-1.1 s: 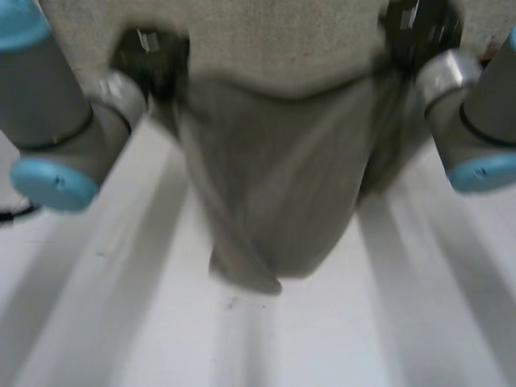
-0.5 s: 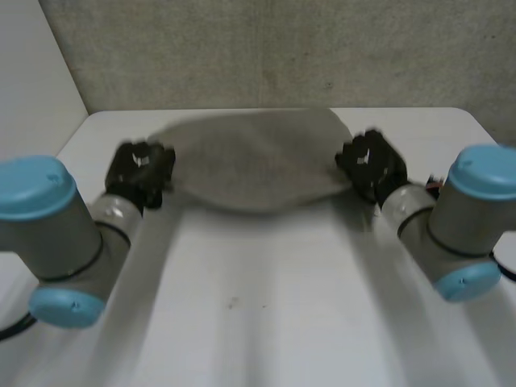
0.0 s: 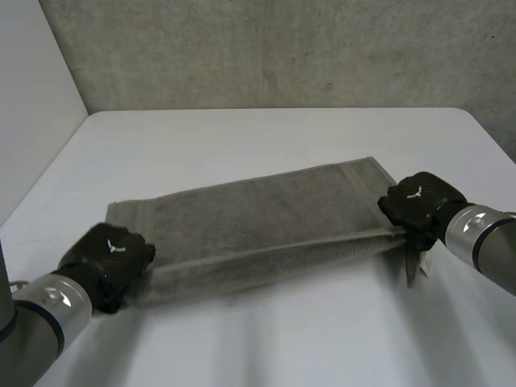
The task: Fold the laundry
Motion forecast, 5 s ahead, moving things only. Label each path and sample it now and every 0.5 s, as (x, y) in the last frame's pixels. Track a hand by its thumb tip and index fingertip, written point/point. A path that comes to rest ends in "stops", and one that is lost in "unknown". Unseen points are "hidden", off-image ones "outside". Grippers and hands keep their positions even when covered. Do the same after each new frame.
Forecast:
gray towel: (261, 227) (272, 228) (275, 228) (296, 204) (280, 201) (229, 38) (244, 113) (259, 189) (269, 231) (274, 229) (277, 230)
left robot hand: (135, 282)/(151, 259) (132, 237)/(146, 212) (132, 249)/(147, 223) (97, 200)/(114, 173) (142, 161)/(151, 140) (108, 51)/(115, 27) (126, 111)/(133, 89) (143, 171)/(151, 151) (151, 200)/(161, 179) (136, 191)/(154, 151) (130, 220)/(146, 168)
right robot hand: (405, 237)/(387, 214) (406, 254)/(397, 213) (436, 235)/(432, 213) outside (443, 147)/(430, 127) (455, 45)/(447, 20) (431, 100)/(423, 77) (408, 155)/(398, 135) (393, 180)/(382, 154) (418, 160)/(403, 105) (442, 203)/(430, 150)

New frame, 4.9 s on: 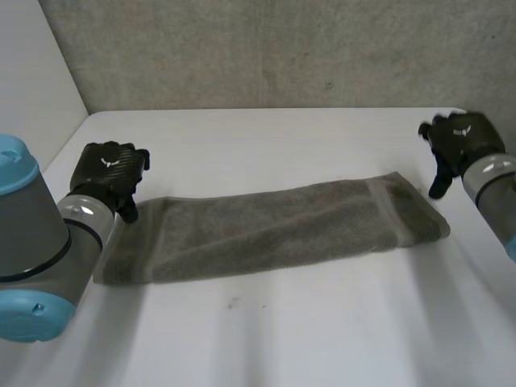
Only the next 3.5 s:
gray towel: (272, 230) (300, 232) (332, 237) (317, 239) (303, 240) (291, 244) (268, 250) (268, 250)
left robot hand: (131, 219)/(147, 167) (128, 224)/(143, 169) (132, 226)/(148, 171) (150, 235)/(170, 178) (169, 244)/(192, 185) (169, 241)/(192, 180) (196, 234)/(216, 171) (243, 231)/(259, 168)
right robot hand: (435, 195)/(422, 134) (458, 212)/(447, 184) (427, 170)/(417, 133) (412, 219)/(399, 179) (396, 268)/(380, 225) (327, 271)/(315, 247) (253, 269)/(233, 229) (295, 235)/(273, 159)

